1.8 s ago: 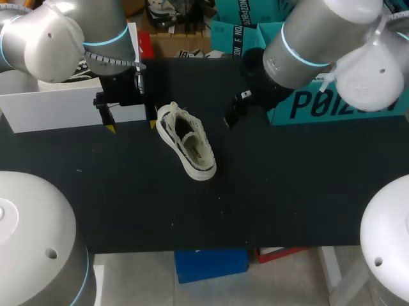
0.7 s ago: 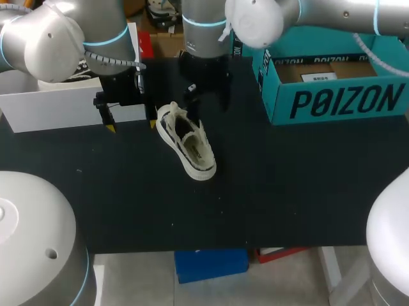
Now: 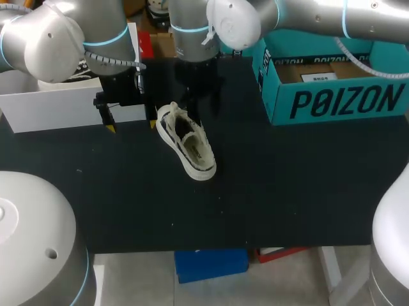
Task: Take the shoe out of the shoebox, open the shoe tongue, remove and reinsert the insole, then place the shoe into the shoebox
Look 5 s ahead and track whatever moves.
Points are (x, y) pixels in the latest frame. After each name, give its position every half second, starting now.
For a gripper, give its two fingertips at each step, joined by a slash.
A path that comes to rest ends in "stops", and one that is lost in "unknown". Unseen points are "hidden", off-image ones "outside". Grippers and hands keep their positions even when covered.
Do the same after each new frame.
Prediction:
black and white sneaker: (187, 142) (187, 142) (187, 142) (188, 139) (193, 127) (202, 102) (209, 78) (217, 54) (225, 38) (276, 18) (314, 17)
robot's right gripper: (199, 126)/(213, 117) (199, 132)/(210, 125) (196, 142)/(212, 133) (203, 140)/(204, 140) (205, 125)/(206, 124) (214, 92)/(214, 92) (221, 46)/(221, 46) (225, 32)/(225, 31) (230, 31)/(230, 30) (277, 7)/(277, 7) (315, 8)/(315, 8)

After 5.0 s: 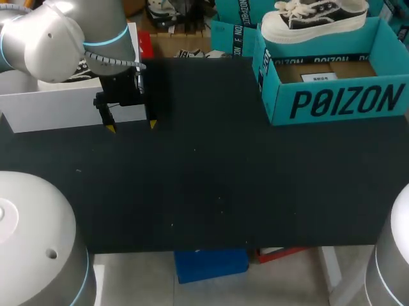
black and white sneaker: (314, 17) (321, 38) (325, 54) (329, 65) (332, 75) (328, 86) (324, 91) stops
robot's right gripper: (315, 8)/(315, 8) (323, 28)/(323, 28) (325, 46)/(325, 45) (330, 55)/(330, 55) (335, 67)/(335, 67) (329, 82)/(329, 82) (326, 85)/(326, 85) (324, 91)/(323, 89) (331, 83)/(326, 68) (337, 58)/(334, 41) (309, 26)/(311, 8)

